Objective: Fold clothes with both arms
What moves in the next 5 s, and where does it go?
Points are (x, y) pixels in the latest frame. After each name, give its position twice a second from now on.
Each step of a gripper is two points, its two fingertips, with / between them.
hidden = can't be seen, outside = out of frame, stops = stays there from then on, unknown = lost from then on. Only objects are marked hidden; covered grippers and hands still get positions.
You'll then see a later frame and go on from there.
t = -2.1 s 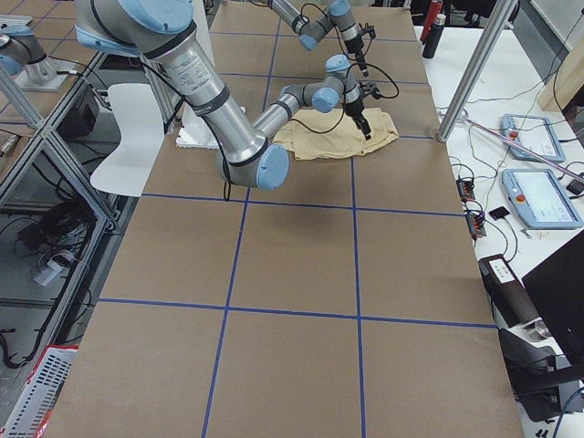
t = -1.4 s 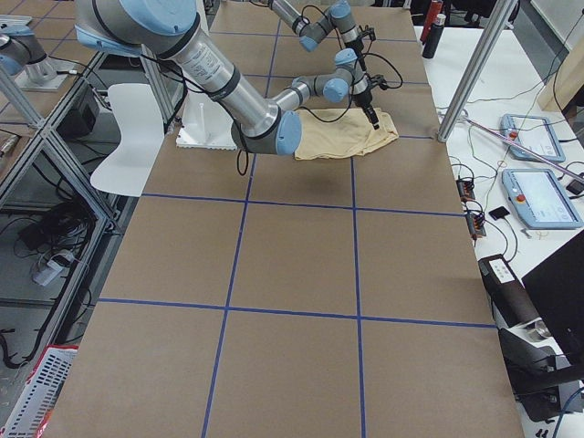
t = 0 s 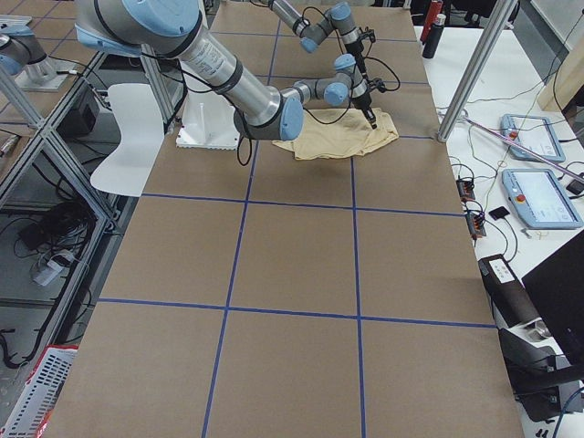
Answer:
robot's right gripper: (375, 128)/(375, 128) (375, 126)/(377, 128) (374, 125)/(378, 131) (375, 128)/(378, 133) (378, 131)/(378, 131) (388, 137)/(389, 137) (391, 146)/(395, 150) (388, 136)/(396, 146) (374, 142)/(382, 152) (369, 149)/(378, 159) (375, 156)/(384, 167)

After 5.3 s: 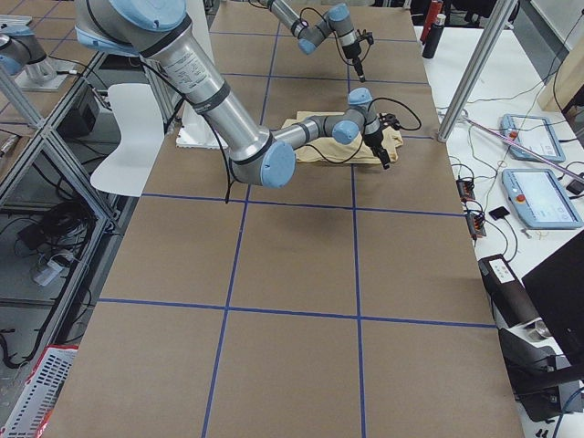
robot's left gripper: (362, 76)/(363, 83) (362, 76)/(363, 82) (362, 73)/(363, 78) (355, 73)/(356, 75) (321, 82)/(324, 81) (298, 99)/(304, 99) (295, 108)/(300, 111) (296, 114)/(301, 117) (297, 114)/(301, 118) stops
robot's right gripper: (377, 158)/(387, 168) (377, 160)/(387, 172) (376, 158)/(386, 171) (367, 144)/(373, 161) (355, 128)/(354, 148) (345, 123)/(339, 144) (342, 123)/(335, 143) stops

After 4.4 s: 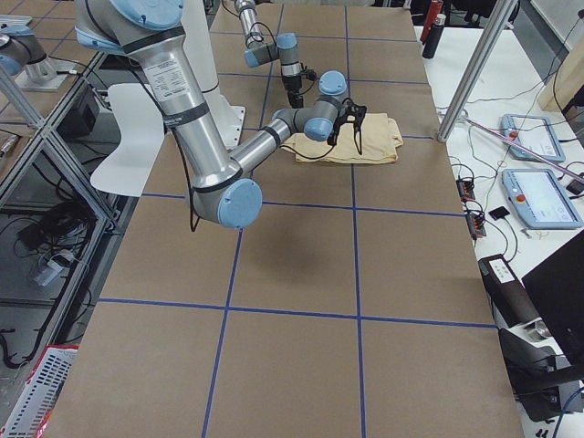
robot's right gripper: (342, 124)/(335, 144) (342, 125)/(334, 144) (330, 126)/(318, 143) (308, 131)/(294, 145) (300, 141)/(286, 153) (300, 145)/(286, 156) (301, 145)/(289, 155) (300, 148)/(293, 154) (299, 149)/(293, 154) (298, 148)/(294, 152) (296, 149)/(295, 149)

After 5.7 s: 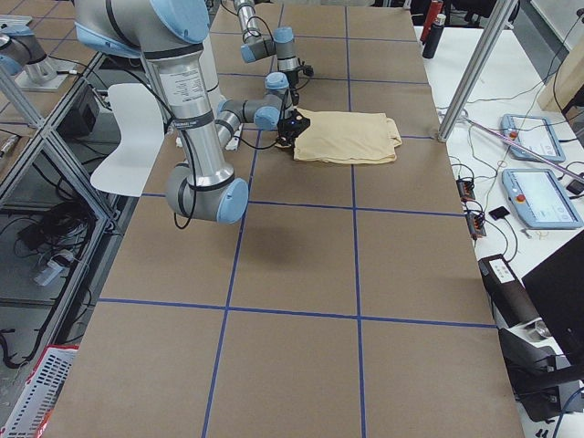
pale yellow shirt: (341, 136) (334, 135) (327, 135) (320, 134) (326, 132) (334, 131) (338, 130) (339, 131) stops
robot's left gripper: (295, 115)/(295, 115) (274, 113)/(274, 113) (262, 109)/(262, 109) (277, 98)/(277, 98) (303, 90)/(303, 90) (329, 92)/(329, 92) (342, 88)/(342, 88) (349, 99)/(349, 99) (351, 99)/(351, 99) stops
robot's right gripper: (293, 149)/(293, 149) (275, 146)/(275, 146) (264, 139)/(263, 139) (286, 133)/(286, 133) (321, 129)/(320, 129) (344, 129)/(344, 129) (357, 135)/(356, 135) (360, 138)/(360, 139) (363, 141)/(363, 141) (364, 142)/(364, 143) (367, 144)/(365, 146)

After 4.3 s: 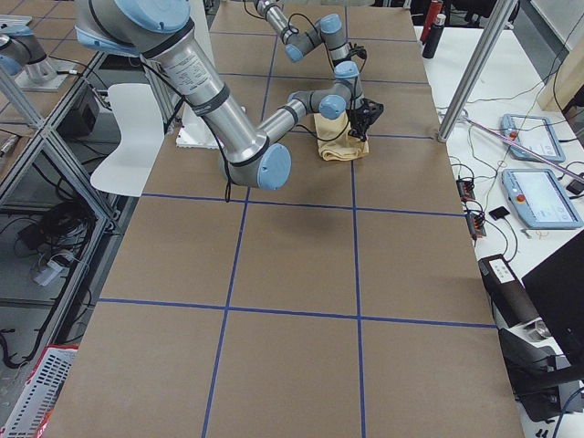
robot's left gripper: (353, 98)/(353, 98) (353, 99)/(354, 101) (350, 95)/(356, 101) (350, 94)/(356, 100) (356, 103)/(360, 107) (360, 111)/(363, 114) (358, 114)/(361, 117) (358, 117)/(358, 117) (361, 112)/(362, 112) (359, 108)/(359, 108) (357, 104)/(360, 107)
robot's right gripper: (364, 141)/(364, 142) (365, 144)/(365, 145) (371, 139)/(364, 149) (379, 129)/(368, 145) (385, 122)/(374, 138) (387, 119)/(376, 136) (389, 119)/(378, 136) stops

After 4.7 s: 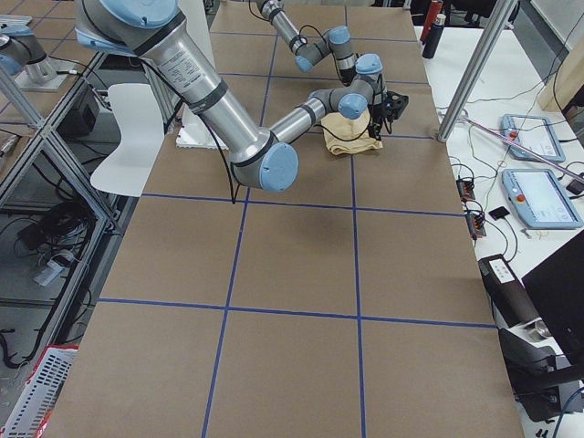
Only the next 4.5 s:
robot's left gripper: (358, 107)/(358, 107) (359, 98)/(364, 103) (369, 69)/(372, 74) (367, 35)/(366, 41) (372, 6)/(369, 14) outside/(363, 3) outside/(356, 5) outside outside outside
robot's right gripper: (390, 123)/(379, 140) (391, 123)/(381, 140) (402, 130)/(394, 149) (409, 165)/(406, 186) (412, 207)/(416, 230) (395, 250)/(402, 277) (379, 272)/(383, 300) (375, 264)/(382, 292) (350, 246)/(352, 277) (325, 268)/(326, 300)

